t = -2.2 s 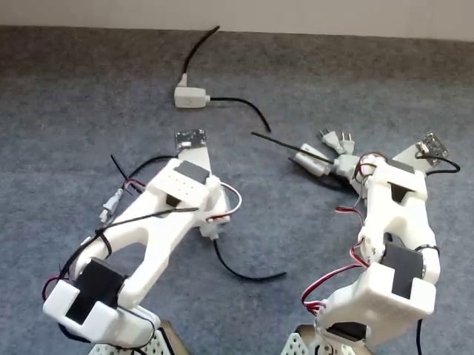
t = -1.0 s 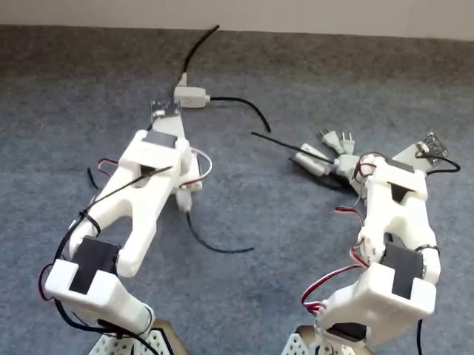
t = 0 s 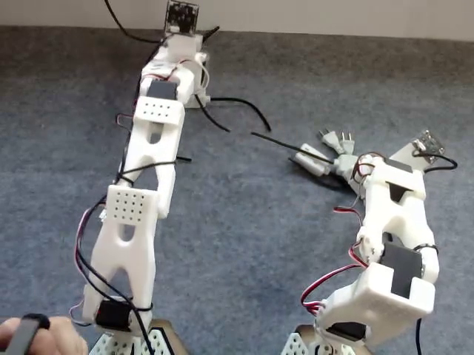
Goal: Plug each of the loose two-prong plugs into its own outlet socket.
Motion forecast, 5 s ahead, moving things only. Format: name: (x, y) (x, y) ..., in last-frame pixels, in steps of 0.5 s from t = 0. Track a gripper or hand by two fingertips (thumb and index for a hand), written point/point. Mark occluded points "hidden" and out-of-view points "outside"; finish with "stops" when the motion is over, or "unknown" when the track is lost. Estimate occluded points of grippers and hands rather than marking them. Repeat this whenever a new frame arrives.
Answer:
white outlet socket with black cord: (194, 78) (179, 78) stops
white outlet socket with black cord: hidden hidden hidden hidden (387, 189) (390, 189) (382, 133) (317, 139) (261, 186) (250, 197) (250, 197)
left gripper: (182, 78)/(204, 77) (156, 75)/(184, 73) (105, 57)/(159, 45) (79, 78)/(140, 67) (90, 119)/(152, 111) (106, 133)/(167, 129) (114, 169)/(166, 168) (69, 206)/(119, 200) (26, 227)/(80, 212) (49, 202)/(101, 192) (81, 192)/(124, 195)
right gripper: (347, 187)/(358, 175) (346, 186)/(357, 175) (346, 186)/(357, 175) (355, 184)/(367, 180) (377, 177)/(391, 195) (389, 176)/(400, 198) (379, 123)/(394, 140) (312, 129)/(330, 141) (248, 179)/(275, 181) (231, 180)/(265, 176) (257, 166)/(291, 160)
hand on the left: (83, 346)/(59, 320) (15, 354)/(57, 319) outside outside outside outside outside outside outside outside outside

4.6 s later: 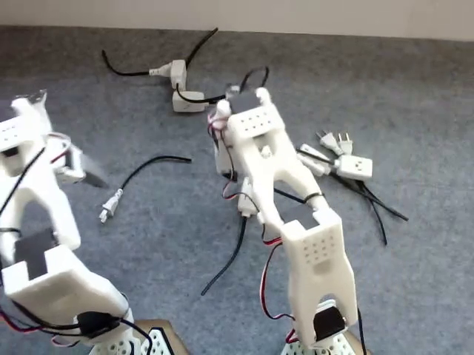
white two-prong plug with black cord: (112, 205) (112, 205) (112, 205) (112, 205) hidden hidden (74, 131) (76, 130) (81, 129) (102, 131) (149, 136)
left gripper: (56, 195)/(108, 186) (87, 191)/(128, 197) (94, 199)/(124, 219) (102, 200)/(124, 215) (104, 189)/(118, 196) (91, 166)/(106, 165) (78, 142)/(95, 134) (78, 133)/(90, 120) (87, 132)/(90, 117) (111, 134)/(110, 119) (158, 140)/(158, 126)
right gripper: (230, 177)/(265, 172) (264, 163)/(298, 157) (280, 164)/(313, 161) (280, 170)/(313, 166) (281, 169)/(314, 166) (284, 167)/(317, 164) (286, 164)/(319, 162) (276, 166)/(308, 161) (256, 169)/(287, 160) (236, 175)/(266, 161) (215, 183)/(245, 166)

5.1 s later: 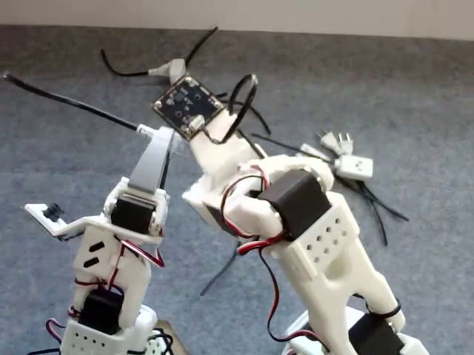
white two-prong plug with black cord: (159, 138) (158, 137) (160, 139) (184, 147) (166, 140) (161, 138) (180, 143) (185, 136) hidden hidden hidden
left gripper: (167, 141)/(168, 128) (167, 141)/(168, 127) (170, 141)/(171, 128) (190, 147)/(192, 135) (173, 141)/(173, 128) (168, 140)/(167, 126) (181, 143)/(187, 134) (182, 132)/(190, 130) (177, 134)/(188, 130) (205, 152)/(218, 149) (230, 169)/(244, 166)
right gripper: (211, 185)/(241, 166) (190, 143)/(222, 139) (188, 139)/(221, 135) (227, 126)/(258, 117) (213, 143)/(242, 130) (206, 151)/(235, 136) (218, 145)/(248, 133) (274, 123)/(308, 116) (340, 119)/(374, 118) (389, 166)/(419, 172) (375, 220)/(403, 226)

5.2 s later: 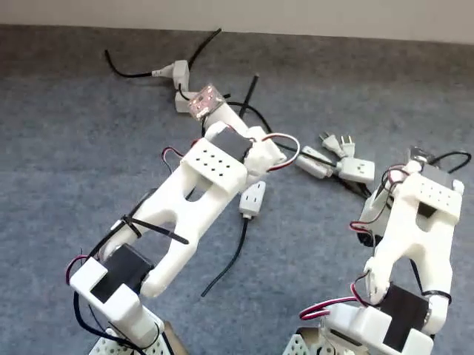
white two-prong plug with black cord: hidden hidden hidden hidden (248, 187) (230, 193) (198, 181) stops
white outlet socket with black cord: (253, 197) (253, 197) (253, 197) (253, 197) (250, 198) (229, 208) (198, 197) (195, 196) (190, 195) (190, 195) (190, 189)
left gripper: (239, 175)/(253, 172) (237, 185)/(252, 183) (223, 178)/(238, 179) (233, 181)/(248, 183) (240, 184)/(255, 187) (224, 189)/(239, 191) (191, 178)/(208, 179) (188, 178)/(211, 182) (186, 181)/(217, 195) (185, 184)/(199, 209) (178, 181)/(180, 205)

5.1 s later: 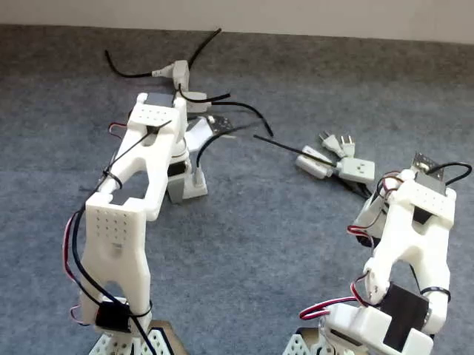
white two-prong plug with black cord: (197, 177) (192, 142) (188, 107) (186, 87) stops
white outlet socket with black cord: (190, 187) (183, 146) (177, 106) (173, 83) stops
white outlet socket with black cord: (356, 169) (356, 169) (356, 169) (356, 169) (356, 169) (356, 169) (356, 169) (355, 165) (353, 155) hidden hidden
left gripper: (177, 180)/(177, 203) (170, 141)/(175, 162) (164, 102)/(172, 121) (147, 77)/(167, 90) (116, 74)/(155, 78) (96, 94)/(145, 93) (103, 136)/(156, 137) (124, 152)/(173, 158) (125, 153)/(173, 159) (123, 160)/(172, 165) (89, 182)/(137, 181)
right gripper: (362, 243)/(388, 248) (362, 243)/(388, 248) (362, 243)/(388, 248) (365, 240)/(390, 246) (370, 214)/(396, 220) (362, 182)/(391, 181) (345, 166)/(373, 172) (346, 145)/(366, 171) (347, 142)/(361, 164) (288, 111)/(305, 121) (239, 123)/(263, 122)

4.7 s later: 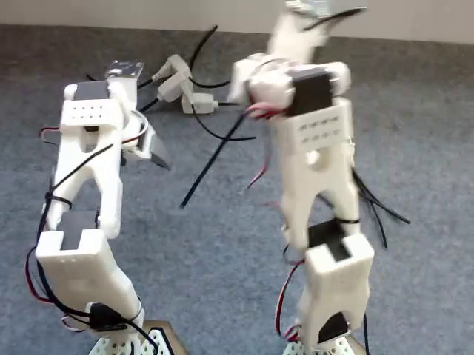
white outlet socket with black cord: hidden hidden (233, 205) (260, 202) (276, 201) (278, 200) (282, 204) (286, 209) (290, 214) stops
left gripper: (122, 163)/(170, 169) (67, 194)/(114, 188) (11, 225)/(58, 208) (1, 228)/(50, 209) (5, 225)/(55, 207) (17, 224)/(67, 210) (22, 220)/(72, 209) (25, 216)/(76, 207) (29, 212)/(79, 205) (31, 212)/(81, 207) (32, 212)/(83, 209)
right gripper: (248, 92)/(270, 93) (234, 144)/(258, 141) (219, 197)/(247, 189) (246, 205)/(273, 197) (297, 204)/(328, 195) (274, 189)/(311, 182) (269, 192)/(307, 187) (274, 201)/(310, 197) (280, 209)/(314, 207) (273, 182)/(307, 180) (263, 147)/(298, 144)

